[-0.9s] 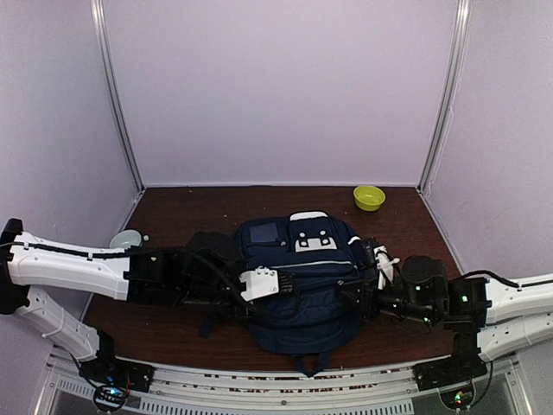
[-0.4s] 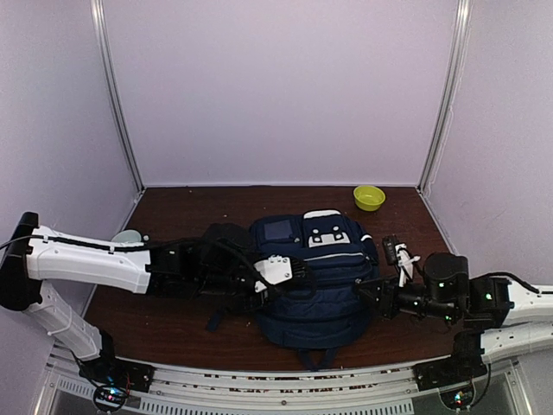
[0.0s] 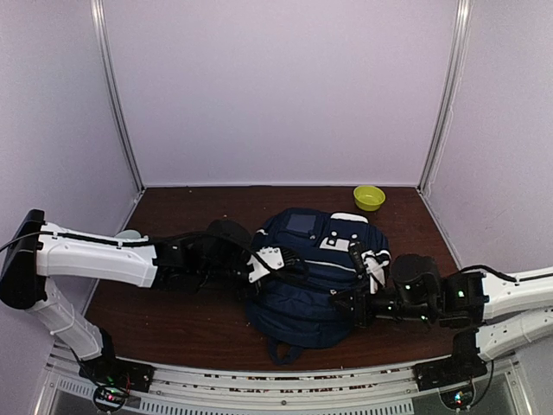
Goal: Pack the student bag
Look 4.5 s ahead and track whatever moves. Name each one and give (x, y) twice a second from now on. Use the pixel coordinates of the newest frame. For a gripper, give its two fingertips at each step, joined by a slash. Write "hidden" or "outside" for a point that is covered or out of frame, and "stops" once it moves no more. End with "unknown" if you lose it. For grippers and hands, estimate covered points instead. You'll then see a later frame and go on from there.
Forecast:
navy blue backpack: (315, 278) (309, 278) (309, 278) (310, 279) (308, 282) (298, 284) (287, 285) stops
left gripper: (301, 260)/(299, 271) (273, 257)/(267, 277) (312, 273)/(305, 291) (331, 273)/(325, 288) (325, 275)/(321, 287) (302, 275)/(298, 287) (283, 273)/(279, 287) (277, 268)/(272, 284) (237, 242)/(229, 264) (213, 227)/(204, 252)
right gripper: (331, 295)/(331, 301) (319, 296)/(319, 302) (321, 295)/(321, 302) (324, 294)/(325, 301) (327, 292)/(327, 298) (332, 284)/(332, 291) (338, 273)/(338, 281) (342, 266)/(343, 281) (373, 245)/(373, 266) (391, 232)/(391, 258)

